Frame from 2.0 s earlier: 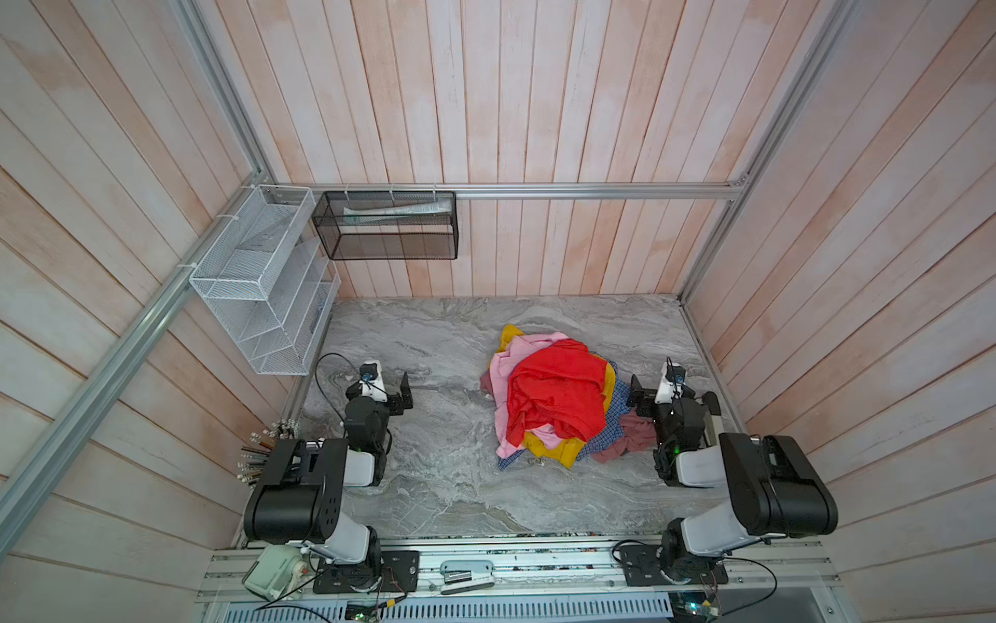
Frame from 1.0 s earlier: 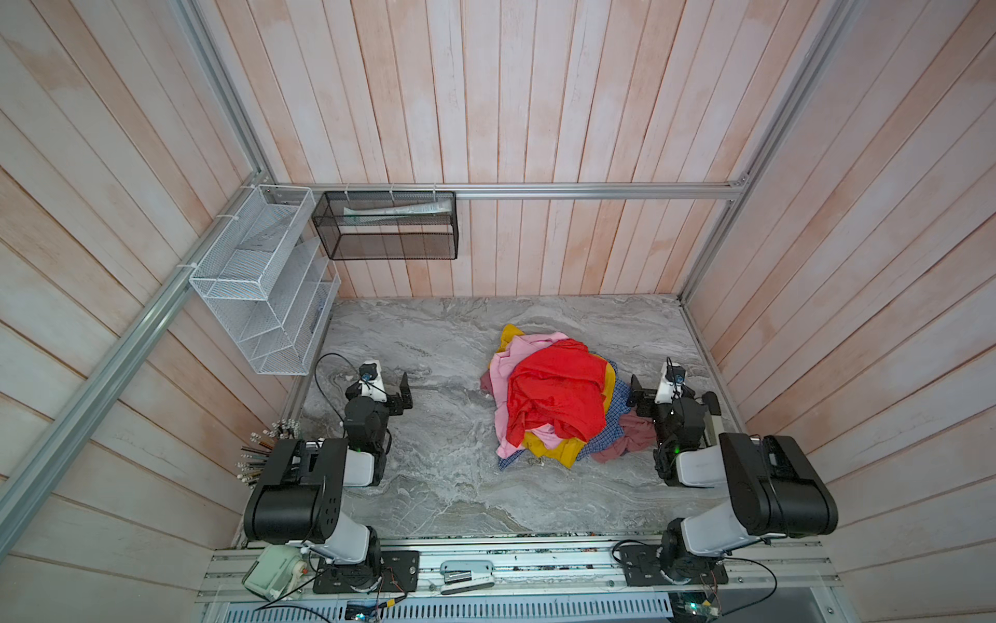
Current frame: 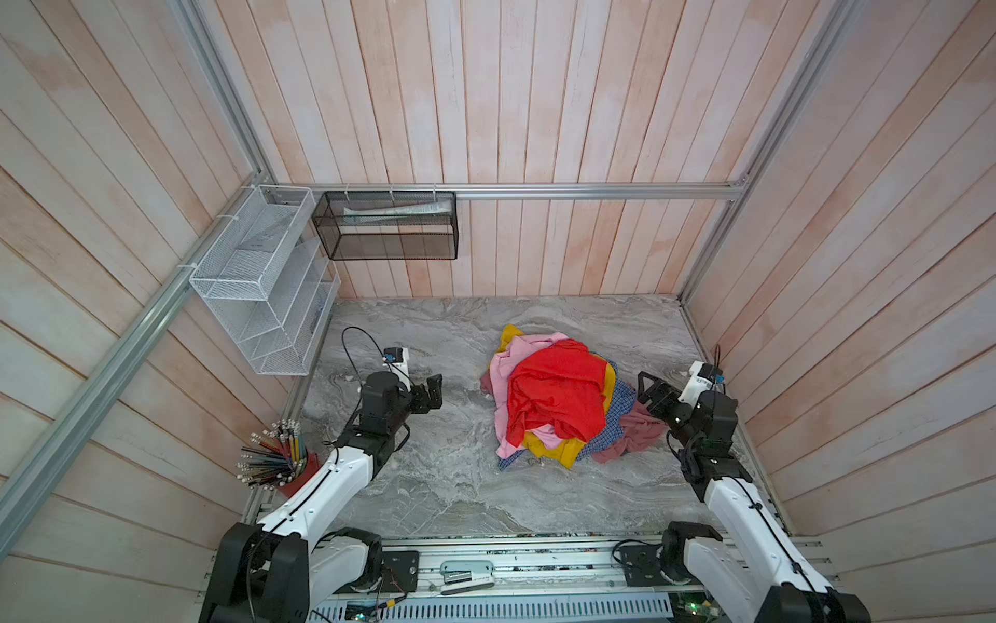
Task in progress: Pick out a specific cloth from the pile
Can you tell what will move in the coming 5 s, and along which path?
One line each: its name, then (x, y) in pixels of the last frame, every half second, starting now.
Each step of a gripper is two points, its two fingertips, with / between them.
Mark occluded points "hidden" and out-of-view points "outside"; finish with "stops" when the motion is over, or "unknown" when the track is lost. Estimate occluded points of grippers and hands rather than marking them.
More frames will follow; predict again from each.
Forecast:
yellow cloth: (559, 402) (559, 402) (559, 402) (559, 402) (559, 402) (559, 401) (559, 398) (559, 394) (561, 386) (565, 376) (580, 364)
red cloth: (556, 391) (556, 391) (556, 391) (556, 391) (556, 391) (555, 390) (552, 383) (550, 376) (544, 369) (538, 365) (525, 359)
left gripper: (397, 371)/(440, 374) (431, 383)/(470, 394) (461, 385)/(495, 400) (457, 381)/(491, 397) (454, 380)/(488, 395) (452, 382)/(486, 397) (453, 382)/(487, 398) (454, 383)/(489, 399) (460, 383)/(493, 400) (470, 382)/(500, 400) (472, 382)/(502, 400)
right gripper: (641, 372)/(679, 378) (613, 410)/(647, 405) (591, 439)/(621, 428) (567, 468)/(592, 451) (563, 463)/(581, 449) (562, 455)/(571, 448) (564, 435)/(572, 429) (566, 414)/(573, 411) (576, 393)/(582, 391) (589, 375)/(595, 373) (606, 351)/(612, 350)

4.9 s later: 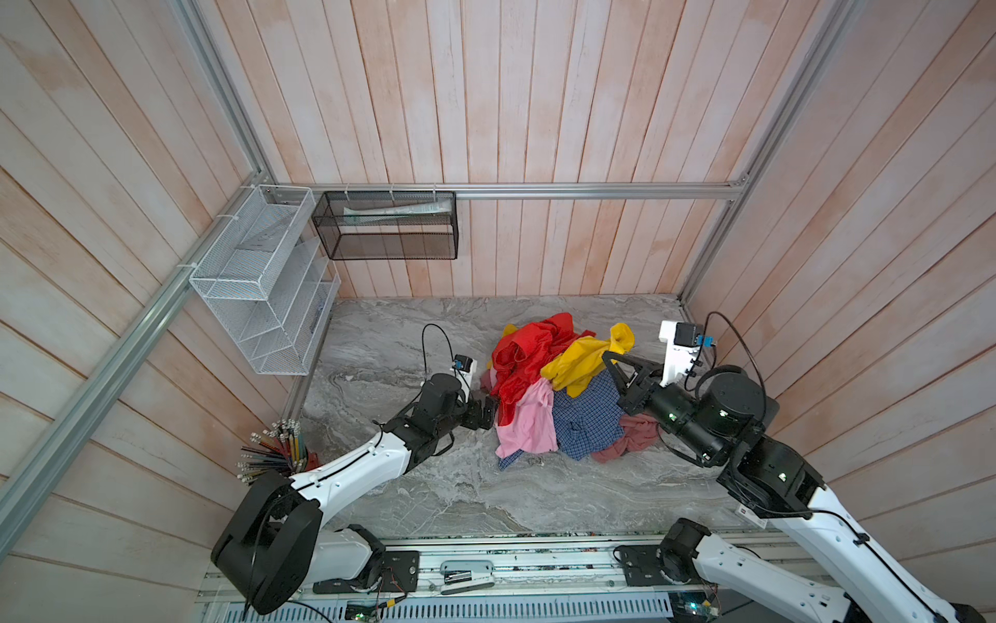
yellow cloth: (574, 361) (602, 377) (601, 371) (610, 354) (599, 363) (581, 390) (571, 406) stops
red cloth: (529, 358) (510, 363) (497, 370) stops
right gripper: (604, 354)/(610, 352) (613, 343)/(619, 340) (634, 308)/(640, 305) (646, 275)/(653, 271) (595, 276)/(603, 273) (566, 337)/(576, 331) (567, 388)/(579, 373) (579, 395)/(598, 378) (557, 398)/(582, 382) (550, 418)/(575, 402) (559, 418)/(570, 409)

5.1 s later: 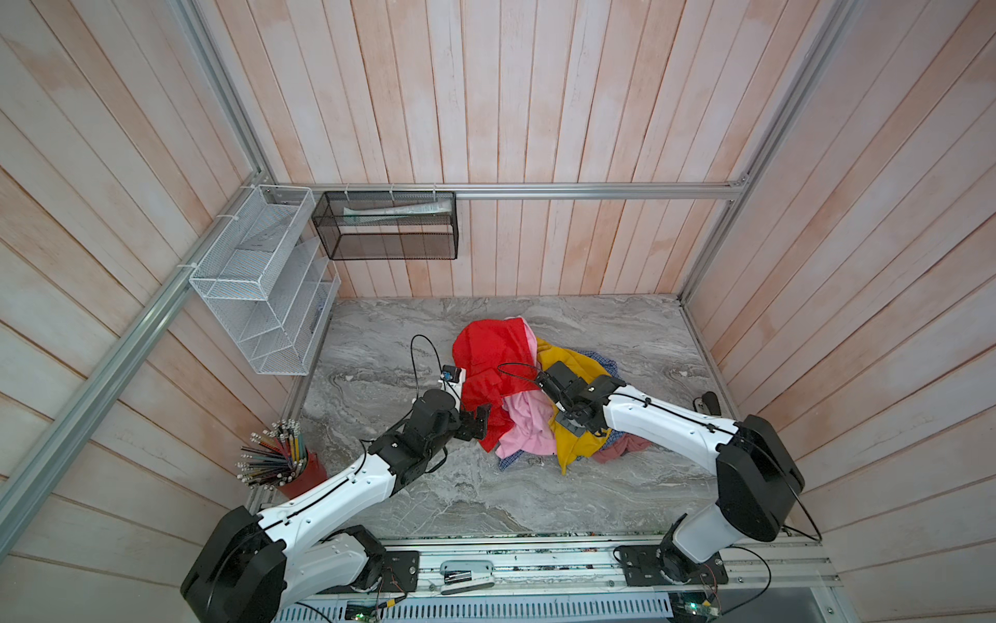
yellow cloth: (574, 402) (577, 387) (580, 349) (596, 304) (592, 283) (555, 277) (533, 282) (490, 300) (397, 316) (367, 332) (365, 335)
left gripper: (456, 389)/(489, 405) (456, 389)/(489, 405) (456, 389)/(489, 405) (458, 387)/(491, 404) (466, 377)/(498, 392) (499, 350)/(527, 364) (502, 326)/(520, 337) (445, 291)/(451, 296) (364, 278)/(370, 283) (339, 285)/(345, 290) (334, 294)/(341, 297)
right gripper: (562, 416)/(570, 410) (585, 369)/(592, 364) (601, 327)/(607, 324) (619, 286)/(626, 283) (613, 252)/(621, 249) (560, 248)/(568, 245) (539, 273)/(549, 270) (525, 316)/(542, 311) (476, 357)/(503, 347) (525, 359)/(555, 349) (546, 370)/(579, 361)

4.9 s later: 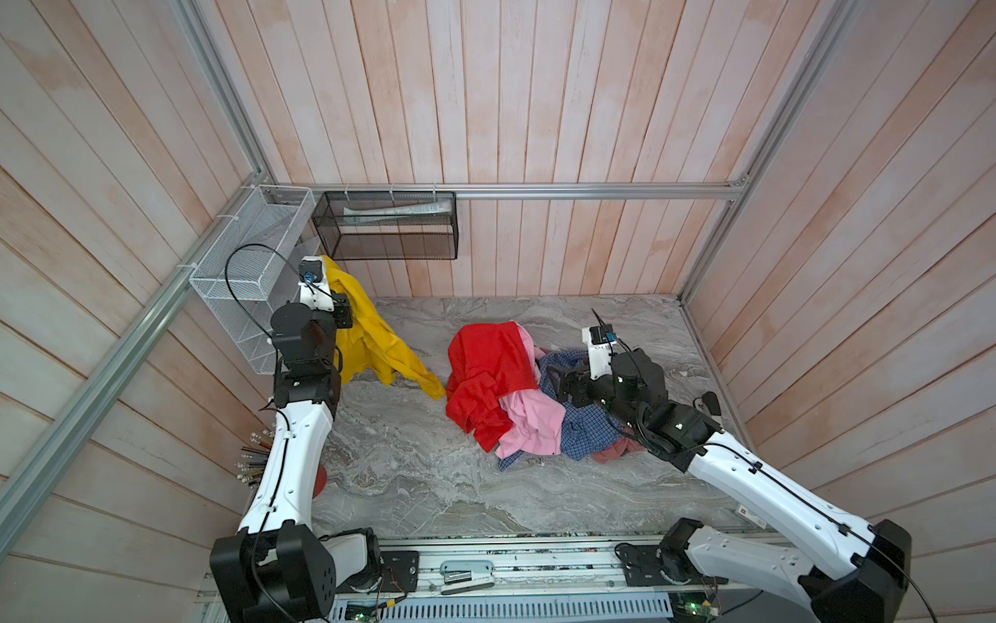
yellow cloth: (367, 333) (354, 341) (363, 355) (394, 371) (400, 385) (390, 384) stops
left gripper: (336, 293)/(342, 296) (327, 300)/(334, 303) (352, 307)/(358, 310) (375, 324)/(381, 327) (378, 354)/(386, 357) (356, 356)/(375, 361) (341, 360)/(370, 364) (338, 368)/(373, 367) (335, 377)/(375, 372) (338, 383)/(384, 380) (339, 387)/(387, 384)
right gripper: (546, 369)/(579, 360) (547, 373)/(579, 364) (549, 374)/(580, 364) (551, 374)/(582, 364) (554, 377)/(587, 368) (559, 379)/(593, 370) (573, 378)/(609, 372) (601, 373)/(641, 370) (627, 375)/(669, 374) (640, 379)/(686, 380) (640, 379)/(687, 379)

